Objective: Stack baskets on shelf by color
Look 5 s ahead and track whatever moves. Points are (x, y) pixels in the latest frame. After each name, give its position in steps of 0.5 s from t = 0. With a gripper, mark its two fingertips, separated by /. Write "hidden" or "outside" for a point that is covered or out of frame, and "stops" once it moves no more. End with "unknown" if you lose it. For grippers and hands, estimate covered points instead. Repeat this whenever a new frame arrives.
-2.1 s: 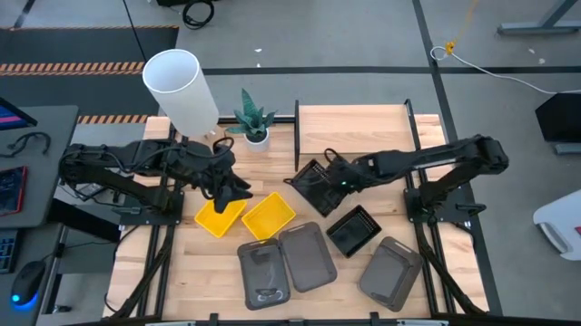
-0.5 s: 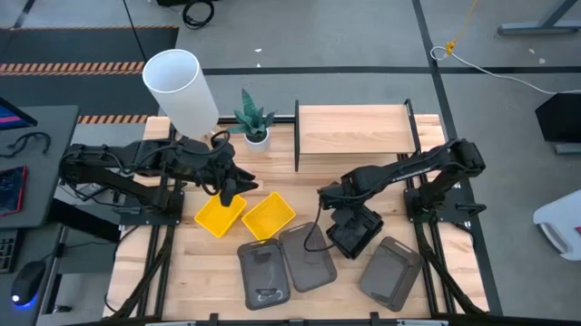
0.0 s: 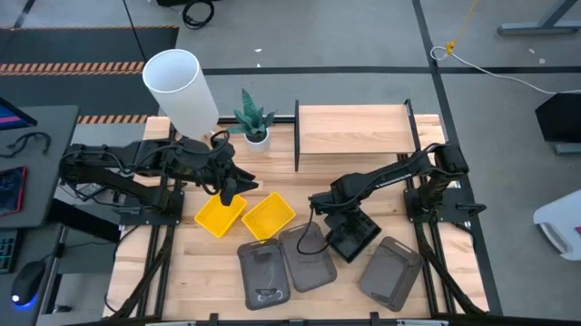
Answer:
black plastic basket: (353, 235) (351, 234) (351, 234) (351, 235) (352, 234) (357, 217) (372, 181) (386, 148) (394, 130) (399, 126) (402, 127)
black plastic basket: (353, 235) (351, 234) (351, 234) (351, 235) (352, 235) (357, 217) (372, 182) (386, 149) (394, 131) (399, 127) (402, 128)
robot's left gripper: (255, 178)/(258, 185) (255, 178)/(258, 185) (255, 177)/(258, 184) (255, 174)/(259, 180) (255, 171)/(259, 179) (255, 165)/(258, 176) (257, 158)/(260, 169) stops
robot's right gripper: (350, 225)/(347, 222) (354, 223)/(348, 216) (342, 222)/(336, 215) (352, 223)/(347, 217) (353, 223)/(353, 223) (363, 205)/(362, 205) (372, 174)/(372, 174) (400, 158)/(400, 158) (408, 145)/(408, 145) (411, 141)/(413, 141) (415, 139)/(422, 139)

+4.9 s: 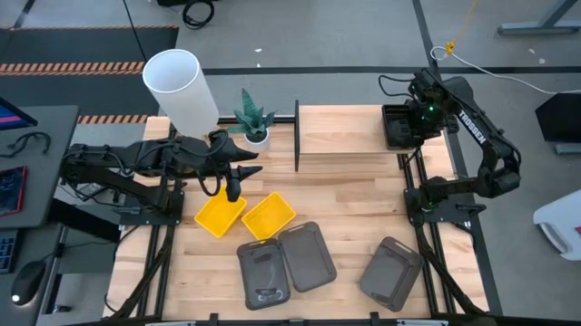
yellow plastic basket: (269, 216) (269, 216) (269, 216) (269, 216) (268, 216) (271, 207) (251, 198) (224, 202) (216, 207) (217, 209) (231, 205)
yellow plastic basket: (221, 212) (221, 212) (221, 212) (221, 212) (221, 212) (219, 210) (218, 208) (218, 208) (217, 209) (217, 211) (231, 206)
robot's left gripper: (259, 156)/(262, 167) (253, 177)/(254, 188) (246, 190)/(251, 197) (261, 197)/(265, 204) (260, 200)/(264, 207) (263, 202)/(263, 203) (255, 180)/(255, 180) (215, 196)/(215, 196) (207, 200)/(208, 200) (203, 196)/(213, 200) (212, 202)/(219, 205)
robot's right gripper: (414, 141)/(420, 140) (408, 109)/(415, 108) (384, 103)/(390, 100) (362, 112)/(367, 108) (356, 114)/(361, 110) (354, 111)/(359, 107) (354, 108)/(359, 103) (352, 102)/(357, 97) (351, 101)/(356, 96) (349, 101)/(354, 96) (343, 106)/(347, 101)

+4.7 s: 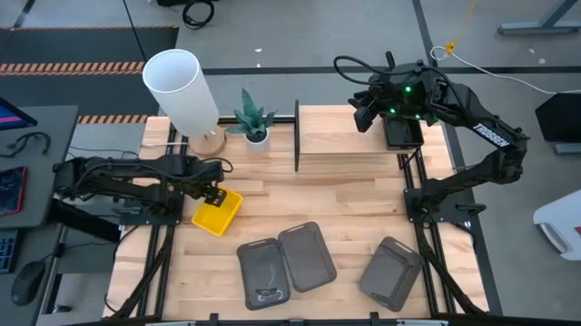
yellow plastic basket: (217, 210) (241, 202) (267, 185) (298, 147) (314, 125) stops
yellow plastic basket: (217, 211) (241, 202) (267, 186) (298, 148) (314, 126) stops
robot's left gripper: (203, 196)/(213, 200) (223, 205)/(225, 207) (265, 176)/(266, 176) (298, 132)/(299, 133) (304, 123)/(305, 123) (295, 123)/(298, 122) (296, 118)/(304, 120) (284, 136)/(287, 144) (273, 168)/(274, 175) (259, 190)/(260, 195) (251, 225)/(252, 228)
robot's right gripper: (348, 101)/(353, 96) (341, 109)/(346, 103) (341, 107)/(345, 102) (357, 101)/(362, 96) (358, 102)/(363, 96) (356, 101)/(360, 96) (356, 102)/(361, 96) (356, 126)/(359, 121) (359, 185)/(361, 181) (346, 205)/(348, 201) (329, 215)/(331, 210)

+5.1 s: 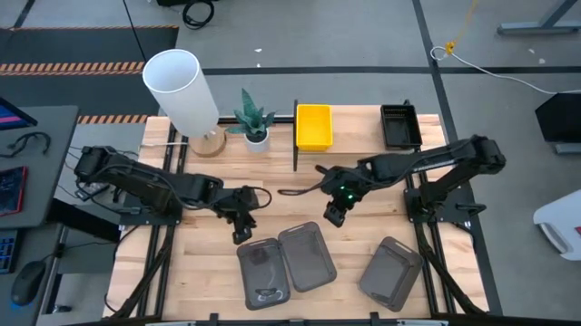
gray translucent basket: (263, 273) (263, 273) (263, 273) (273, 265) (290, 251) (305, 244) (306, 250) stops
robot's left gripper: (255, 225)/(255, 228) (256, 230)/(258, 244) (256, 239)/(258, 251) (253, 248)/(253, 248) (275, 227)/(275, 227) (291, 224)/(291, 224) (293, 224)/(293, 225) (291, 224)/(293, 229) (286, 223)/(290, 233) (283, 221)/(286, 229) (278, 217)/(281, 225)
robot's right gripper: (325, 218)/(327, 213) (321, 214)/(323, 209) (328, 222)/(329, 217) (344, 228)/(344, 223) (351, 226)/(349, 219) (363, 219)/(360, 213) (364, 215)/(362, 209) (363, 217)/(362, 210) (370, 222)/(370, 216) (390, 243)/(393, 238) (394, 246)/(398, 237)

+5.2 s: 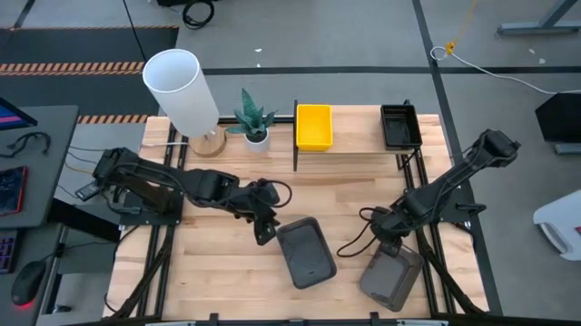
gray translucent basket: (306, 253) (303, 254) (302, 254) (302, 254) (302, 254) (304, 254) (316, 252) (327, 240) (329, 233) stops
gray translucent basket: (306, 254) (303, 254) (302, 255) (302, 255) (302, 255) (304, 255) (316, 252) (327, 240) (329, 234) stops
gray translucent basket: (391, 273) (390, 273) (389, 272) (354, 257) (321, 247) (308, 253) (317, 251) (327, 239) (329, 232) stops
robot's left gripper: (276, 216)/(279, 224) (273, 214)/(276, 221) (273, 214)/(275, 221) (281, 210)/(281, 215) (273, 223)/(273, 224) (250, 216)/(251, 216) (237, 203)/(237, 203) stops
robot's right gripper: (391, 245)/(395, 236) (384, 247)/(386, 240) (383, 243)/(383, 242) (344, 222)/(344, 221) (304, 214)/(304, 213) (285, 225)/(285, 225) (291, 229)/(291, 229) (311, 218)/(310, 213) (315, 213)/(312, 201) (317, 213)/(315, 201) (321, 209)/(319, 199)

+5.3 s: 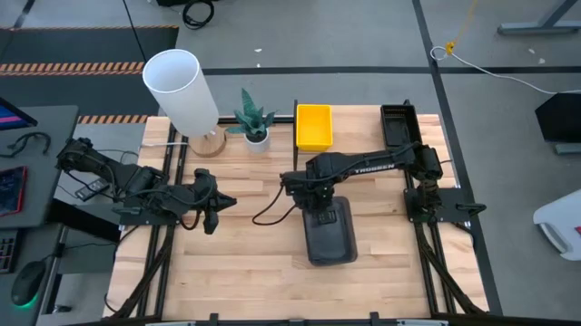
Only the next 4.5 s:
gray translucent basket: (330, 232) (332, 233) (334, 233) (334, 234) (333, 234) (333, 234) (332, 234) (344, 220) (351, 190) (357, 159)
gray translucent basket: (330, 233) (332, 233) (334, 233) (334, 234) (333, 234) (333, 234) (332, 234) (344, 221) (350, 190) (356, 160)
gray translucent basket: (330, 230) (332, 231) (334, 232) (334, 233) (333, 234) (333, 234) (332, 233) (344, 219) (352, 189) (361, 158)
robot's left gripper: (236, 201)/(237, 203) (236, 202)/(237, 202) (236, 202)/(237, 202) (236, 202)/(237, 202) (236, 202)/(236, 202) (236, 202)/(236, 202) (235, 202)/(235, 203) (236, 198)/(236, 199) (244, 167)/(244, 168) (243, 154)/(243, 155)
robot's right gripper: (320, 205)/(319, 204) (320, 207)/(320, 207) (322, 211)/(322, 210) (325, 212)/(323, 203) (319, 211)/(318, 200) (325, 216)/(324, 207) (324, 212)/(324, 211) (338, 198)/(338, 197) (356, 174)/(356, 174) (354, 135)/(354, 134)

